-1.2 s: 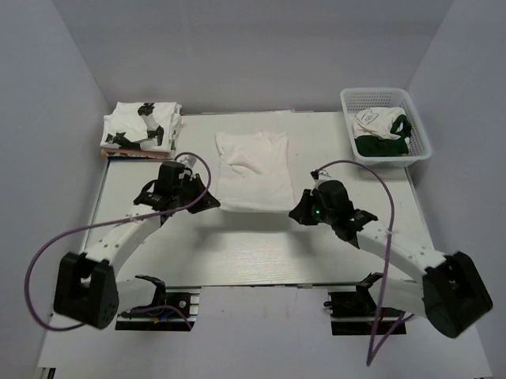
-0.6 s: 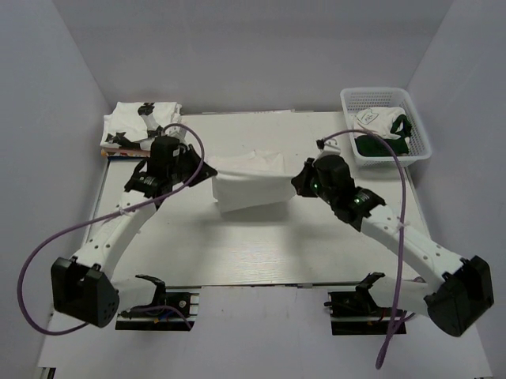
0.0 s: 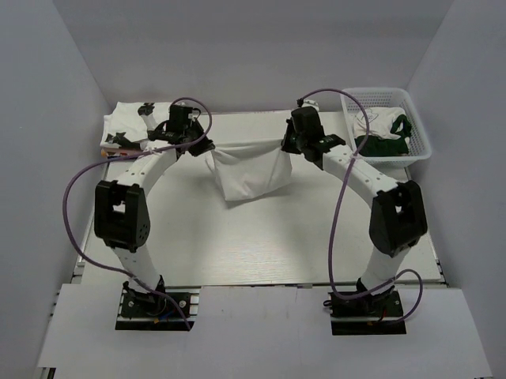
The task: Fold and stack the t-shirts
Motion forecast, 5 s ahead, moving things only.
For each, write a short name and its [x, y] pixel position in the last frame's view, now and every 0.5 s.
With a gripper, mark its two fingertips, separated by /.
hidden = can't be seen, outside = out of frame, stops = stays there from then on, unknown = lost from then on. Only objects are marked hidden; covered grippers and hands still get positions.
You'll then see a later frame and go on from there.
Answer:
white t-shirt: [250, 168] [248, 162] [247, 162] [253, 164] [252, 164] [247, 165] [246, 164] [245, 162] stops
robot's left gripper: [212, 146]/[212, 146] [200, 142]/[217, 130] [223, 146]/[241, 137] [233, 185]/[247, 176] [224, 185]/[239, 176] [218, 179]/[236, 171] [225, 178]/[241, 170] [220, 153]/[238, 146] [223, 145]/[241, 139] [220, 146]/[237, 139] [200, 145]/[220, 138]
robot's right gripper: [284, 143]/[284, 143] [264, 133]/[283, 136] [259, 139]/[277, 142] [259, 165]/[273, 171] [273, 168]/[288, 173] [274, 166]/[290, 167] [259, 184]/[273, 187] [259, 157]/[274, 158] [253, 138]/[267, 142] [264, 139]/[276, 144] [274, 156]/[288, 158]

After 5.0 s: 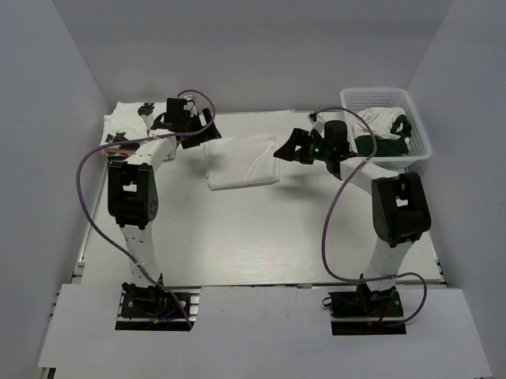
white t-shirt: [242, 162] [242, 162] [242, 161] [234, 157] [192, 133] [169, 111] [160, 104] [151, 116] [146, 120] stops
robot's left gripper: [201, 143]/[221, 137] [200, 165]/[220, 159] [218, 161]/[224, 160] [209, 152]/[210, 152] [172, 108]/[173, 109] [152, 85]/[153, 85] [139, 86]/[139, 86] [125, 107]/[126, 108] [113, 107]/[114, 107] [97, 110]/[122, 110] [159, 137]/[182, 128]
robot's right gripper: [274, 154]/[287, 157] [272, 170]/[287, 169] [276, 175]/[292, 172] [283, 177]/[301, 174] [290, 176]/[310, 174] [293, 176]/[314, 174] [294, 176]/[315, 175] [292, 179]/[313, 177] [289, 176]/[310, 175] [288, 174]/[309, 174] [301, 183]/[322, 183]

